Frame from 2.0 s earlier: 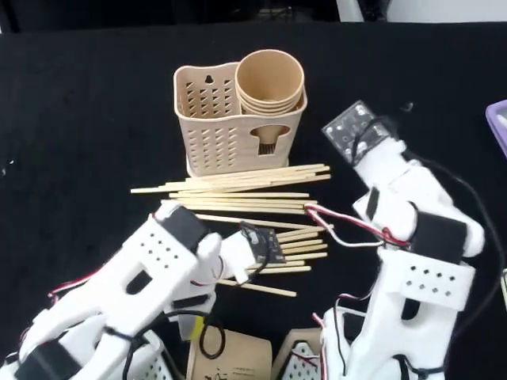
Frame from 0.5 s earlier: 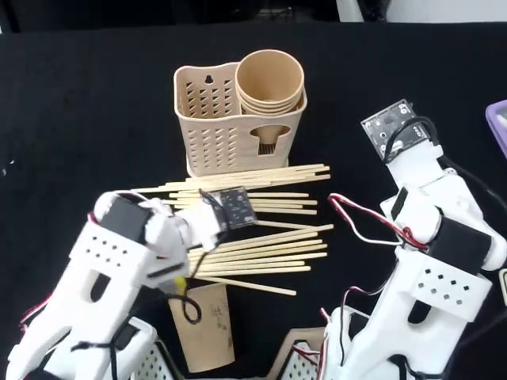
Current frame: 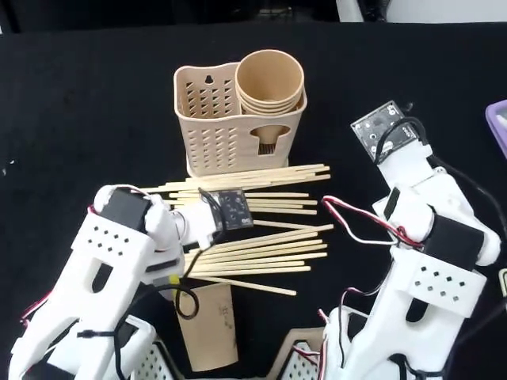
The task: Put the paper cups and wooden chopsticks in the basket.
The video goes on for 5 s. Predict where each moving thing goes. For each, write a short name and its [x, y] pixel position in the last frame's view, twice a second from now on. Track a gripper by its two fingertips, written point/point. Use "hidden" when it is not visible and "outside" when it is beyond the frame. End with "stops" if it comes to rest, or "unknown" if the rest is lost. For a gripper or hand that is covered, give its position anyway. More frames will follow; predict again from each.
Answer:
brown paper cup: [204, 327] [204, 327] [208, 325] [211, 321] [212, 320] [210, 325] [211, 325] [214, 324] [222, 324] [226, 325] [229, 325]
left gripper: [180, 299]/[171, 300] [187, 304]/[176, 305] [193, 310]/[179, 311] [197, 311]/[186, 313] [200, 305]/[189, 307] [199, 296]/[188, 298] [190, 299]/[179, 300] [197, 312]/[185, 313] [206, 317]/[195, 318] [211, 314]/[200, 315] [214, 308]/[203, 309]
right gripper: [388, 211]/[398, 204] [384, 215]/[394, 209] [384, 216]/[394, 210] [384, 216]/[394, 210] [384, 217]/[394, 211] [381, 219]/[392, 212] [376, 220]/[386, 214] [374, 220]/[384, 214] [373, 221]/[383, 215] [366, 226]/[376, 219] [355, 233]/[365, 226]

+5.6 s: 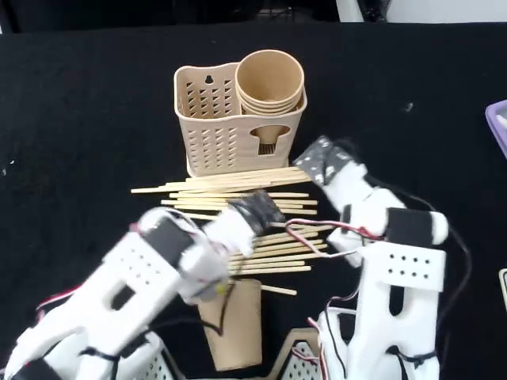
brown paper cup: [231, 325] [232, 328] [226, 337] [222, 344] [223, 345] [220, 336] [221, 340] [222, 345] [221, 346] [221, 345] [225, 338]
left gripper: [217, 300]/[206, 301] [147, 262]/[135, 262] [112, 264]/[100, 265] [106, 268]/[94, 270] [105, 268]/[93, 270] [105, 268]/[93, 270] [105, 268]/[93, 270] [105, 269]/[93, 270] [102, 269]/[90, 271] stops
right gripper: [342, 242]/[352, 234] [289, 276]/[296, 266] [250, 306]/[253, 294] [240, 319]/[241, 307] [236, 325]/[236, 312] [225, 322]/[227, 310] [258, 309]/[263, 298] [281, 300]/[288, 290] [258, 306]/[263, 295] [242, 308]/[246, 296] [250, 292]/[255, 281]

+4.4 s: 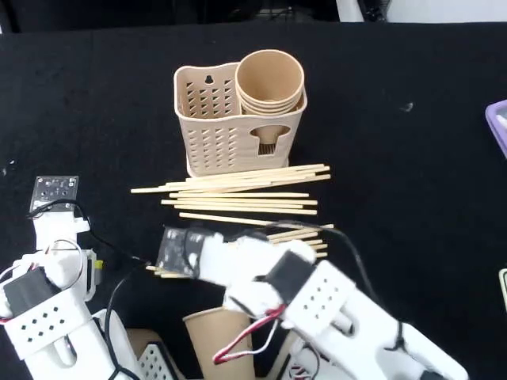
brown paper cup: [220, 347] [224, 339] [228, 332] [230, 330] [232, 336] [233, 342] stops
left gripper: [100, 270]/[88, 272] [100, 271]/[88, 272] [100, 272]/[88, 273] [118, 277]/[106, 278] [163, 288]/[151, 288] [207, 299]/[196, 299] [224, 310]/[213, 310] [234, 321]/[224, 322] [244, 332]/[234, 333] [249, 347]/[235, 346] [244, 341]/[232, 341]
right gripper: [240, 311]/[244, 299] [248, 296]/[253, 284] [256, 280]/[262, 269] [281, 268]/[288, 259] [328, 261]/[338, 256] [376, 253]/[388, 252] [386, 256]/[398, 256] [387, 261]/[399, 261] [387, 267]/[399, 267] stops

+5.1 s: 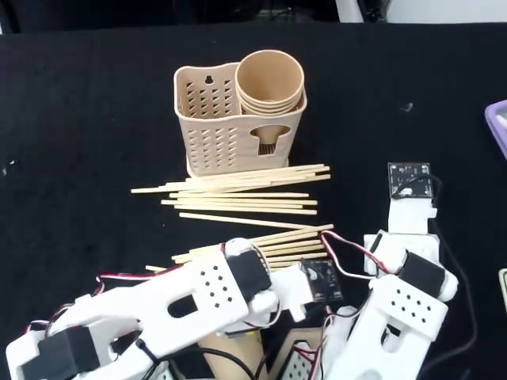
brown paper cup: [230, 344] [234, 342] [235, 343] [231, 344] [233, 344] [237, 344] [236, 343] [235, 341] [235, 339] [238, 342] [245, 348]
left gripper: [243, 339]/[231, 340] [237, 319]/[226, 320] [239, 322]/[226, 323] [238, 334]/[223, 335] [241, 332]/[227, 333] [248, 322]/[235, 323] [245, 304]/[232, 305] [244, 315]/[231, 315] [243, 326]/[229, 326] [230, 294]/[217, 294] [237, 315]/[224, 315]
right gripper: [387, 268]/[399, 268] [387, 268]/[399, 268] [387, 268]/[399, 268] [387, 268]/[399, 268] [397, 268]/[408, 269] [412, 268]/[424, 271] [423, 271]/[435, 274] stops

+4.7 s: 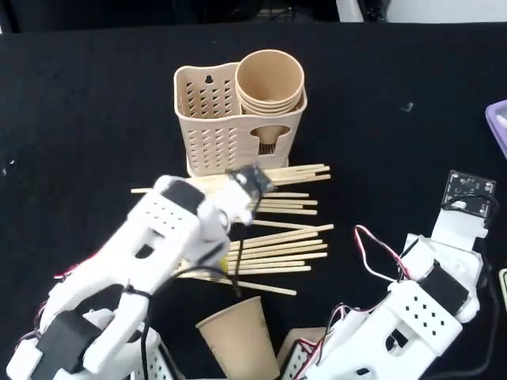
brown paper cup: [240, 344] [248, 351] [255, 348] [256, 358] [255, 362] [252, 356] [241, 296] [222, 163] [236, 76] [261, 70] [267, 83]
left gripper: [223, 278]/[212, 278] [246, 340]/[233, 340] [274, 341]/[263, 340] [262, 346]/[251, 344] [251, 346]/[240, 345] [245, 341]/[236, 338] [230, 287]/[222, 281] [197, 162]/[188, 152] [209, 80]/[198, 71] [241, 74]/[231, 68] [252, 85]/[241, 80]
right gripper: [423, 271]/[435, 274] [429, 272]/[440, 275] [472, 286]/[481, 294] [474, 290]/[482, 299] [472, 290]/[481, 299] [468, 285]/[477, 294] [450, 282]/[459, 289] [405, 273]/[416, 277] [368, 266]/[380, 267] [358, 265]/[370, 265] [358, 266]/[370, 266]

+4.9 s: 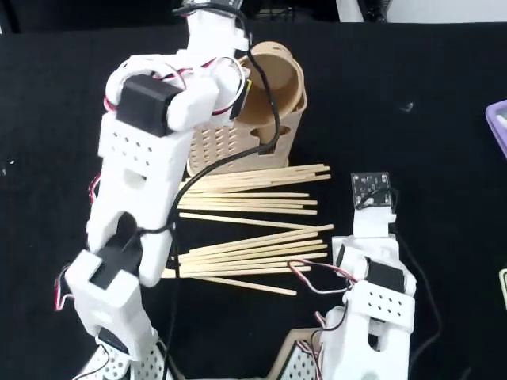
brown paper cup: [266, 83] [271, 80] [270, 67] [272, 68] [277, 79] [275, 78] [272, 74] [271, 75] [270, 77] stops
left gripper: [251, 85]/[240, 79] [258, 87]/[245, 81] [262, 52]/[247, 52] [269, 45]/[254, 48] [289, 80]/[270, 79] [297, 79]/[268, 78] [303, 67]/[260, 68] [304, 64]/[256, 65] [303, 66]/[256, 67] [306, 63]/[258, 65] [306, 63]/[259, 64]

